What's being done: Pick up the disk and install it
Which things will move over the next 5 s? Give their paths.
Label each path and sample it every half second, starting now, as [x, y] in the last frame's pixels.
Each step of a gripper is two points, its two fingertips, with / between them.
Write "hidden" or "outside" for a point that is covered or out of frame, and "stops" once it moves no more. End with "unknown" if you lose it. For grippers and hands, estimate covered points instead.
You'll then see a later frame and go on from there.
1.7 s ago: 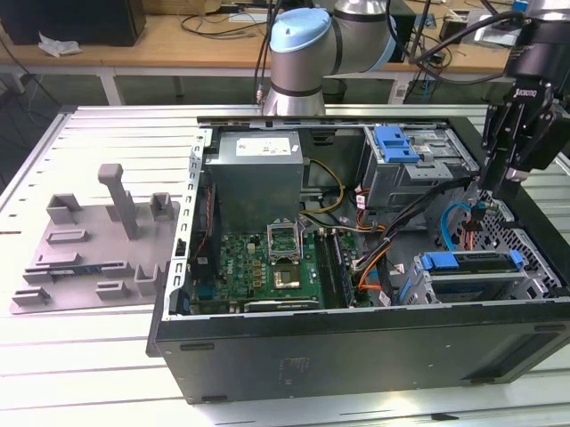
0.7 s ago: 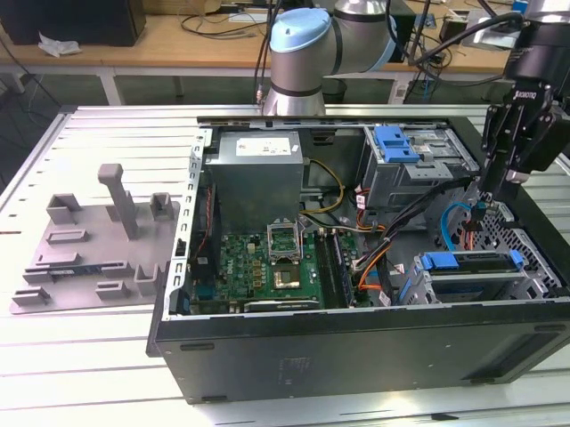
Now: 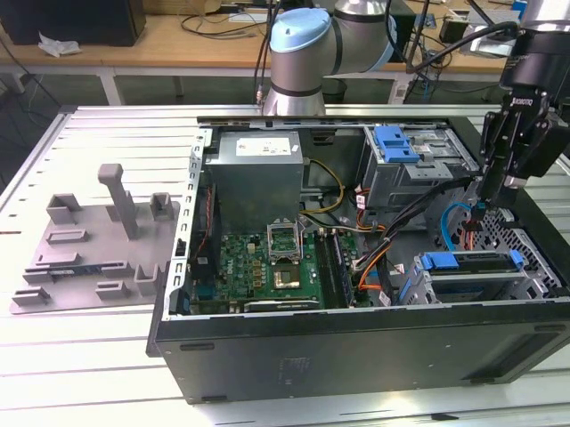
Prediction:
gripper: [489, 196]/[502, 205] [488, 199]/[499, 206] [488, 204]/[493, 208] [487, 203]/[492, 206] [485, 203]/[493, 208] [484, 204]/[492, 209] [486, 206]/[489, 208] [486, 206]/[489, 208] [488, 206]/[490, 208] [493, 200]/[496, 202] [495, 203]/[497, 205]

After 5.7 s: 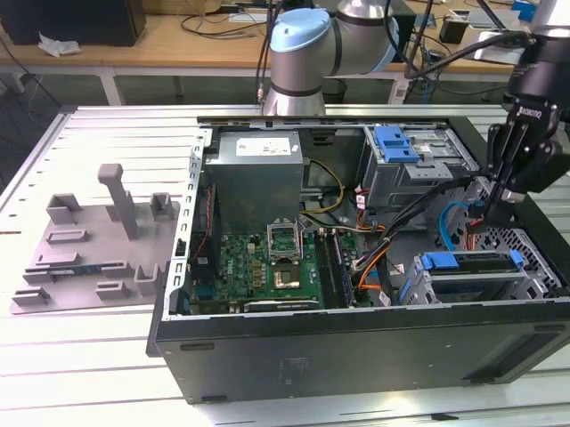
black SATA power connector with colored wires: [487, 221] [485, 225] [482, 229] [479, 228] [478, 228] [478, 229] [480, 230] [481, 232] stops
gripper: [496, 215]/[498, 218] [496, 223]/[499, 226] [487, 224]/[489, 227] [483, 223]/[485, 227] [484, 224]/[486, 228] [485, 223]/[487, 227] [489, 230]/[491, 234] stops

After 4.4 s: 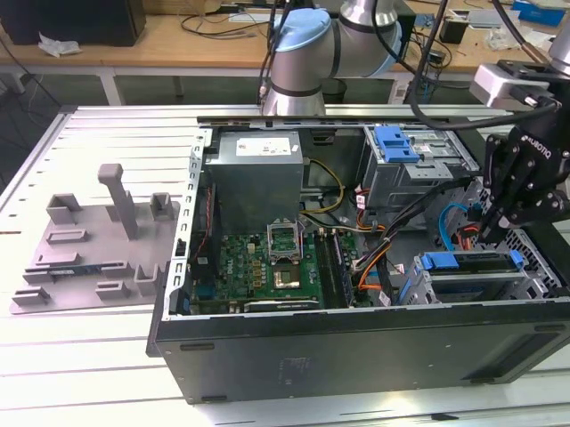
black SATA power connector with colored wires: [483, 235] [483, 235] [484, 237] [485, 239] [487, 241] stops
gripper: [490, 232]/[493, 236] [490, 232]/[494, 236] [491, 233]/[494, 238] [493, 237]/[496, 241] stops

